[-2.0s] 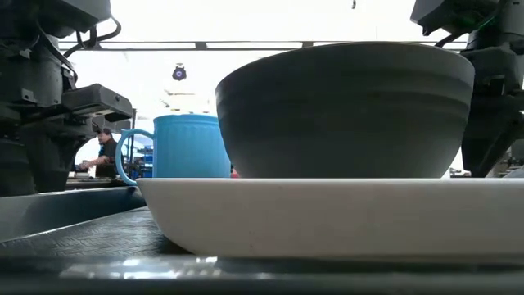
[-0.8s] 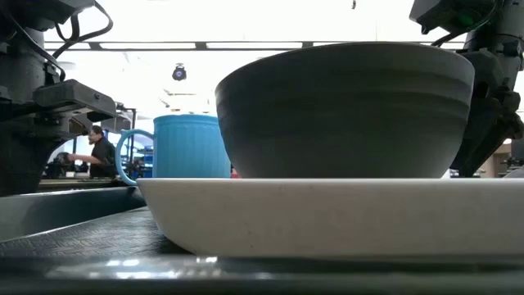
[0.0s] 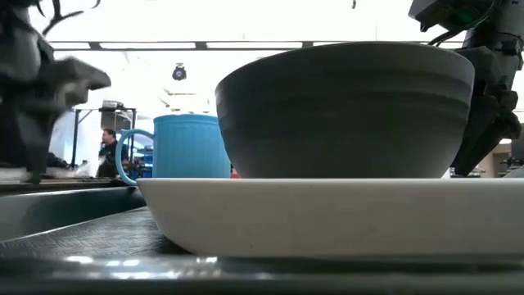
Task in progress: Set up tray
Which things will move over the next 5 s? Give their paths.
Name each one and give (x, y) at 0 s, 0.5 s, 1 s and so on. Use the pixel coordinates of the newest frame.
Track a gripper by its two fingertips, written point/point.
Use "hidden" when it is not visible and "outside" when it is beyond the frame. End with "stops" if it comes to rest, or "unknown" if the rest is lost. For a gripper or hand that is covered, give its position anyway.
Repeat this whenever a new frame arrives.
fork with pale handle: (45, 173) (118, 63) (230, 70) (273, 53) (299, 42) (303, 40) (307, 39) (309, 41) (313, 46) (373, 55) (464, 81)
robot's left gripper: (33, 176)/(34, 176) (138, 62)/(138, 62) (240, 63)/(240, 62) (299, 33)/(300, 33) (306, 29)/(306, 28) (307, 30)/(307, 30) (310, 28)/(310, 27) (309, 30)/(310, 30) (307, 34)/(309, 30) (276, 41)/(279, 37) (260, 65)/(263, 62)
robot's right gripper: (446, 183)/(455, 190) (397, 142)/(405, 153) (328, 71)/(335, 89) (300, 42)/(311, 62) (297, 39)/(311, 63) (299, 45)/(311, 65) (301, 50)/(308, 64) (303, 56)/(305, 59) (305, 59)/(306, 60) (332, 70)/(334, 71) (440, 101)/(442, 104)

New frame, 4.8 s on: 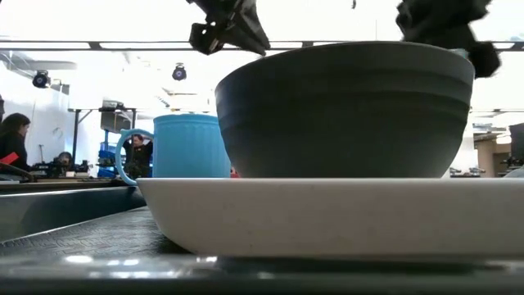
fork with pale handle: (449, 59) (486, 113) (497, 158) (494, 174) hidden hidden hidden hidden hidden hidden hidden
robot's left gripper: (266, 52)/(269, 48) (257, 72)/(260, 68) (258, 71)/(261, 68) (258, 71)/(261, 68) (258, 71)/(261, 68) (258, 71)/(261, 68) (258, 71)/(261, 68) (255, 77)/(258, 74) (254, 79)/(257, 76) (254, 79)/(257, 77) (234, 96)/(237, 93)
robot's right gripper: (393, 77)/(395, 79) (516, 140)/(520, 143) outside outside outside outside (513, 187)/outside (522, 205)/outside (480, 214)/(501, 222) (464, 204)/(483, 213) (425, 160)/(439, 169)

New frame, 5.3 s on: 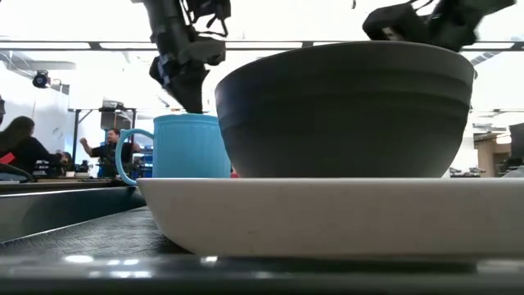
robot's left gripper: (198, 117)/(200, 116) (155, 151)/(155, 151) (155, 153)/(152, 154) (168, 170)/(165, 170) (188, 176)/(181, 179) (184, 192)/(174, 196) (186, 199)/(183, 200) (173, 179)/(172, 180) (216, 113)/(216, 114) (268, 94)/(269, 93) (295, 75)/(296, 74)
robot's right gripper: (376, 137)/(385, 145) (331, 116)/(337, 123) (337, 121)/(342, 127) (342, 128)/(347, 134) (346, 134)/(351, 140) (348, 137)/(353, 143) (348, 137)/(354, 143) (349, 137)/(354, 143) (346, 137)/(352, 142) (307, 78)/(314, 87) (305, 62)/(316, 78)

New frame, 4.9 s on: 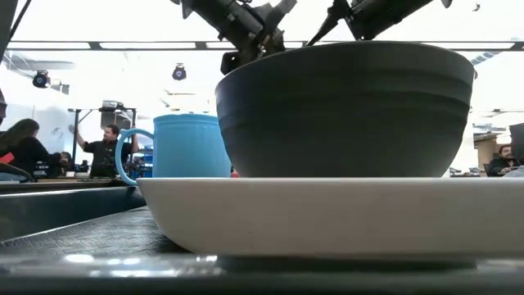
knife with pale blue handle: hidden hidden hidden (473, 82) (488, 111) (496, 129) hidden hidden hidden hidden hidden
robot's left gripper: (293, 77)/(295, 76) (304, 67)/(306, 65) (292, 82)/(296, 79) (252, 123)/(257, 120) (241, 126)/(245, 123) (242, 127)/(246, 124) (242, 127)/(246, 124) (241, 127)/(246, 124) (236, 131)/(241, 128) stops
robot's right gripper: (305, 61)/(315, 77) (306, 71)/(313, 82) (319, 81)/(319, 82) (419, 98)/(420, 99) outside outside outside (497, 174)/outside (509, 162)/outside (464, 175)/(478, 187) (468, 186)/(484, 198)

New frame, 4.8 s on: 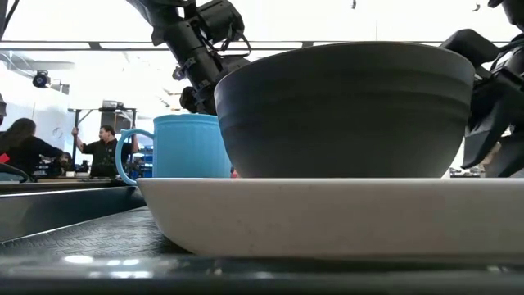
robot's left gripper: (237, 131)/(242, 129) (238, 131)/(242, 129) (238, 131)/(242, 129) (243, 145)/(248, 143) (248, 166)/(253, 164) (238, 174)/(250, 170) (234, 193)/(247, 194) (248, 194)/(255, 195) (244, 196)/(246, 196) (271, 166)/(271, 166) (343, 52)/(343, 50)
robot's right gripper: (461, 191)/(476, 202) (494, 200)/(510, 209) (505, 183)/(520, 189) (485, 163)/(499, 169) (482, 161)/(504, 171) (482, 167)/(506, 176) (475, 167)/(498, 176) (476, 167)/(499, 176) (475, 167)/(498, 176) (432, 141)/(449, 151) (378, 63)/(386, 73)

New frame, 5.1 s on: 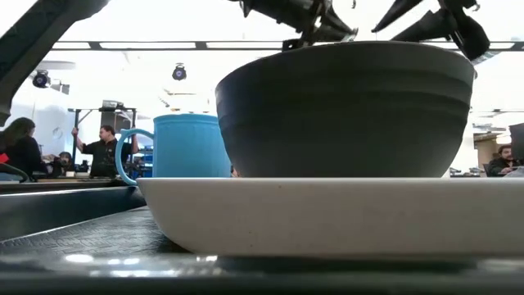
spoon with pale blue handle: (346, 45) (364, 21) (355, 51) (368, 49) (377, 29) (378, 30) (378, 39) (377, 46) hidden (485, 120) (490, 143)
robot's left gripper: (349, 38)/(350, 37) (370, 12)/(370, 10) (359, 45)/(360, 44) (367, 40)/(368, 39) (378, 22)/(379, 20) (382, 18)/(383, 16) (381, 24)/(383, 20) (367, 37)/(370, 33) (328, 53)/(330, 50) (273, 81)/(274, 78) (231, 68)/(232, 64)
robot's right gripper: (374, 51)/(382, 62) (374, 29)/(391, 54) (373, 38)/(391, 65) (366, 50)/(385, 74) (363, 50)/(382, 73) (364, 50)/(376, 66) (369, 57)/(371, 60) (371, 59)/(374, 62) (414, 55)/(417, 58) outside outside

